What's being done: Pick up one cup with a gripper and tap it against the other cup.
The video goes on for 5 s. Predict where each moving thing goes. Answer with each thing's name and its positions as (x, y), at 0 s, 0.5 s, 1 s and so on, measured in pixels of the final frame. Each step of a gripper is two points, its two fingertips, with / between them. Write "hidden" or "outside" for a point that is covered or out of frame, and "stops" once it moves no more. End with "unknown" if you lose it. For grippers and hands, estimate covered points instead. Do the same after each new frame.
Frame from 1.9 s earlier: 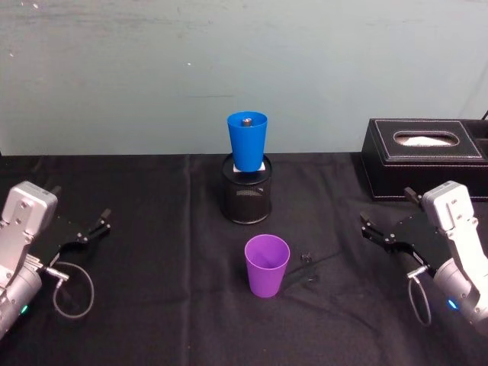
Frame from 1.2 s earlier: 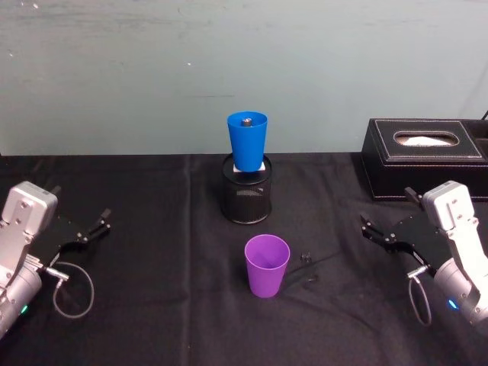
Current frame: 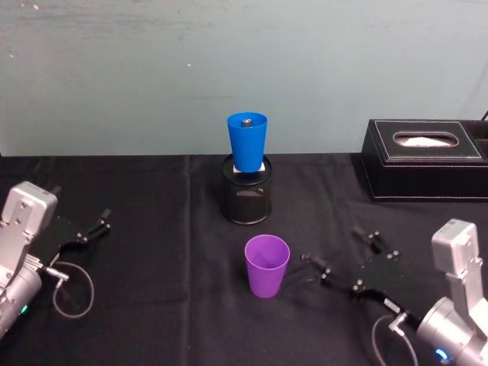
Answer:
purple cup: (266, 265) (266, 265) (266, 265) (266, 265) (266, 261) (265, 256) (266, 239) (268, 209) (268, 199) stops
robot's right gripper: (315, 264)/(351, 234) (276, 282)/(306, 250) (257, 279)/(287, 246) (244, 272)/(274, 239) (247, 270)/(273, 241) (248, 266)/(270, 241) (248, 243)/(270, 218) (250, 206)/(273, 183) (249, 199)/(272, 174) stops

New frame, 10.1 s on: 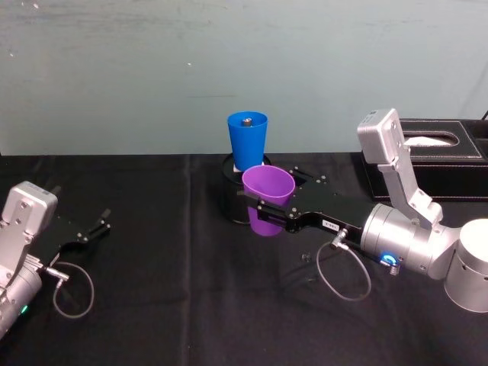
purple cup: (268, 198) (268, 198) (268, 198) (268, 198) (268, 198) (263, 193) (255, 182) (247, 167) (245, 154) (245, 144) (243, 141)
robot's right gripper: (249, 199)/(272, 175) (249, 199)/(272, 175) (249, 199)/(272, 175) (249, 199)/(272, 175) (249, 199)/(272, 175) (247, 198)/(269, 173) (236, 178)/(259, 157) (228, 160)/(250, 142) (227, 150)/(250, 133) (227, 139)/(251, 123) (226, 136)/(249, 120)

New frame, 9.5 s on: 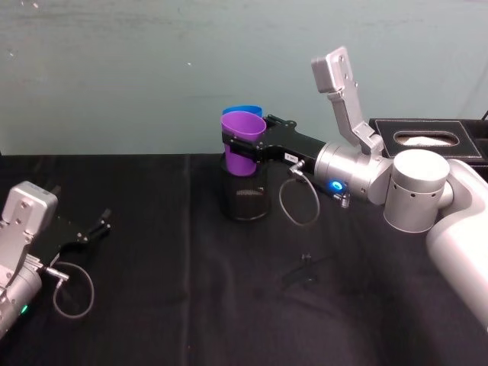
purple cup: (242, 142) (242, 142) (241, 142) (237, 162) (249, 210) (265, 253) (268, 259) (270, 262) (268, 267) stops
robot's right gripper: (225, 137)/(248, 121) (225, 137)/(248, 121) (225, 137)/(248, 121) (219, 161)/(242, 141) (231, 215)/(253, 188) (247, 256)/(268, 229) (250, 262)/(272, 236) (253, 264)/(274, 239) (249, 269)/(279, 235) (255, 238)/(288, 203) (312, 204)/(355, 186)

